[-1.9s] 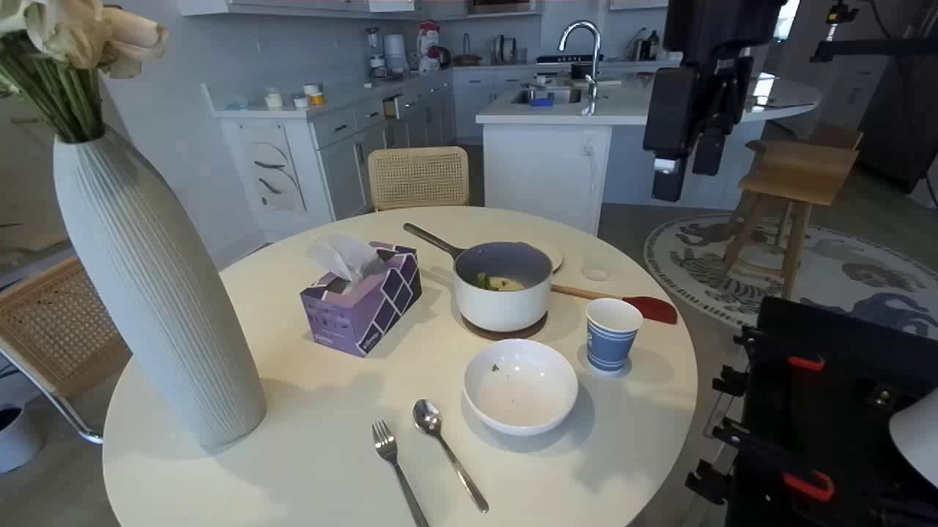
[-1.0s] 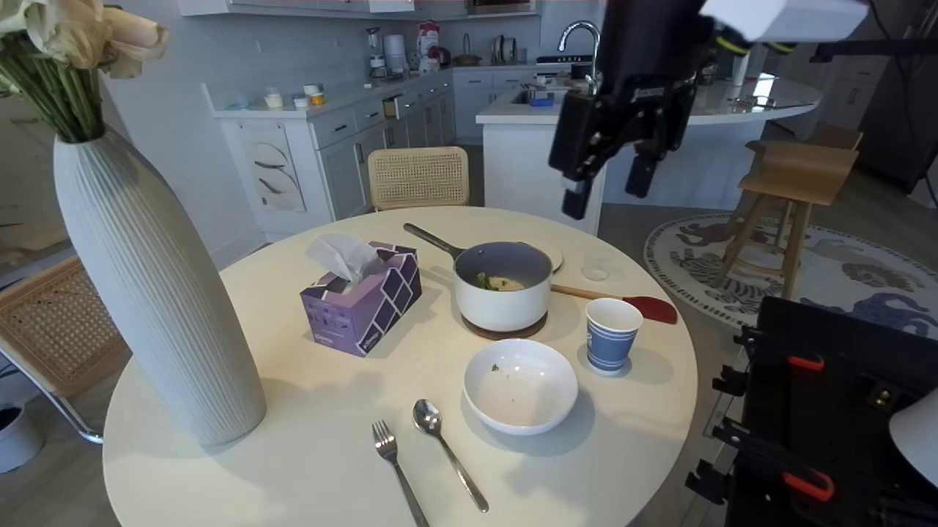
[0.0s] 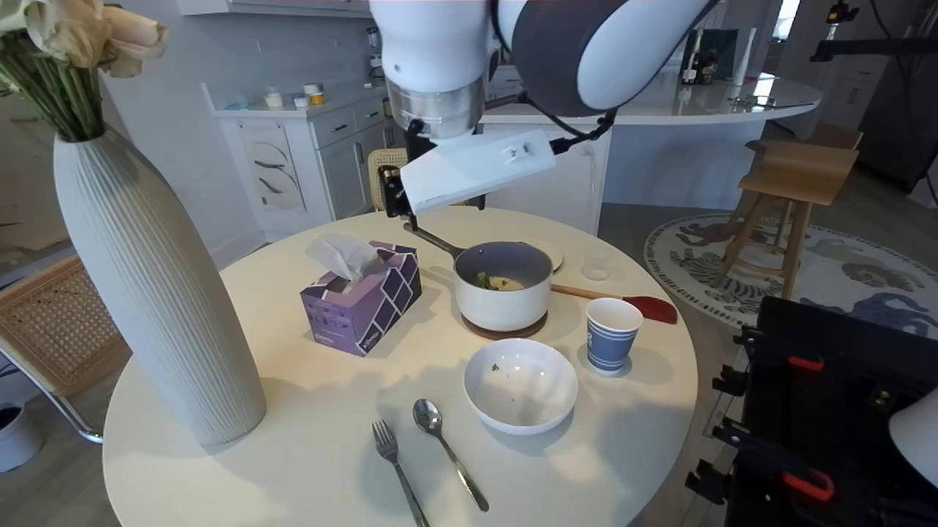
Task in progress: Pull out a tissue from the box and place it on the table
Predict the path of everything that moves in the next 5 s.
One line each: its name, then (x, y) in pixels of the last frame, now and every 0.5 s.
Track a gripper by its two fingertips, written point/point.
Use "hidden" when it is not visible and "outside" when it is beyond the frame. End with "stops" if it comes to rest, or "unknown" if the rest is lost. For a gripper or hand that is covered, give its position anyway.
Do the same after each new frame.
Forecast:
gripper: (473, 206)/(413, 226) (437, 206)/(382, 222) (422, 197)/(375, 223) (420, 199)/(376, 227) (413, 194)/(373, 222) (396, 208)/(362, 230) (387, 232)/(361, 255) (379, 243)/(365, 258) (370, 249)/(369, 249) (372, 239)/(372, 239) (357, 214)/(357, 215)

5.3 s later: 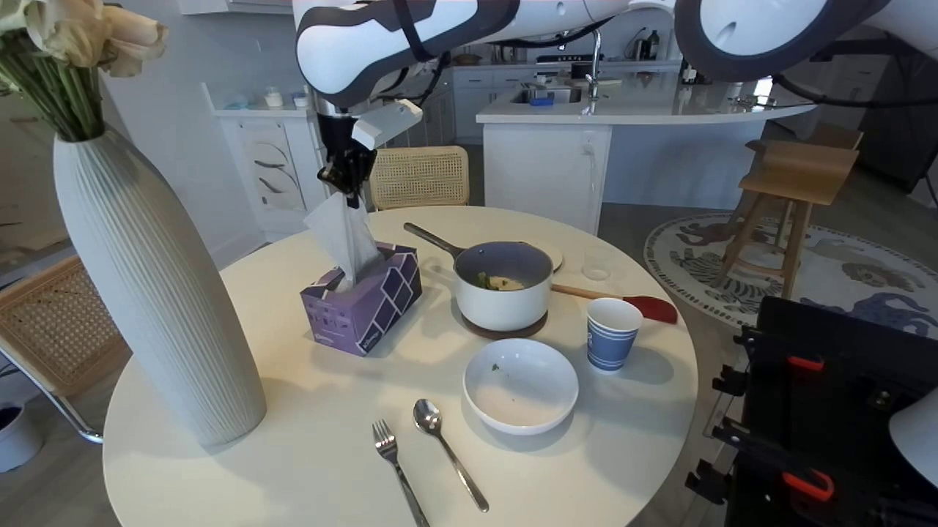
white tissue: (344, 234) (342, 224) (331, 206) (308, 176) (317, 166) (355, 181) (374, 198) (365, 224) (352, 255) (339, 283) (323, 317)
gripper: (354, 206)/(353, 206) (347, 186)/(346, 186) (330, 166)/(330, 167) (313, 134)/(313, 134) (344, 136)/(344, 137) (374, 155)/(373, 155) (385, 172)/(385, 172) (375, 187)/(374, 187) (363, 225)/(363, 226) (343, 255)/(343, 255) (311, 289)/(310, 289)

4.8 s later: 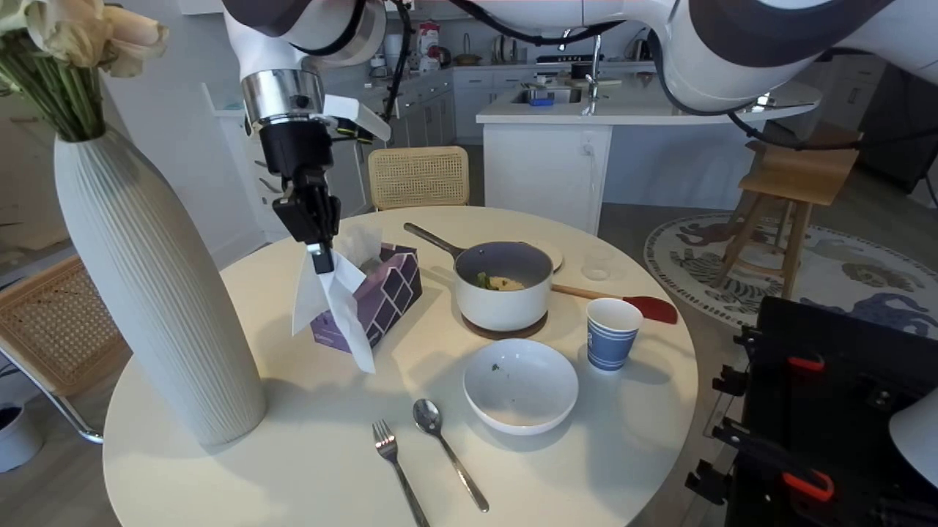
white tissue: (331, 300) (304, 347) (280, 391) (283, 416) (273, 438) (280, 453) (289, 472) (307, 490) stops
gripper: (324, 274)/(323, 274) (294, 317)/(293, 317) (273, 348)/(273, 348) (270, 368)/(270, 368) (259, 398)/(259, 398) (269, 420)/(269, 421) (291, 422)/(287, 427) (305, 396)/(291, 407) (315, 349)/(298, 358) (329, 259)/(310, 272) (364, 194)/(345, 211)

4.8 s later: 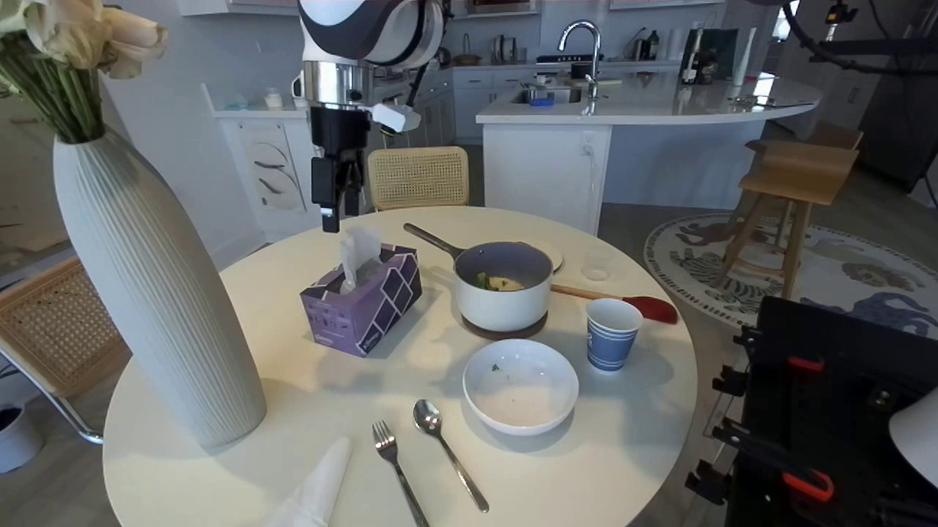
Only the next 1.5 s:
gripper: (350, 216)/(331, 231) (384, 171)/(364, 188) (411, 130)/(392, 147) (446, 111)/(428, 127)

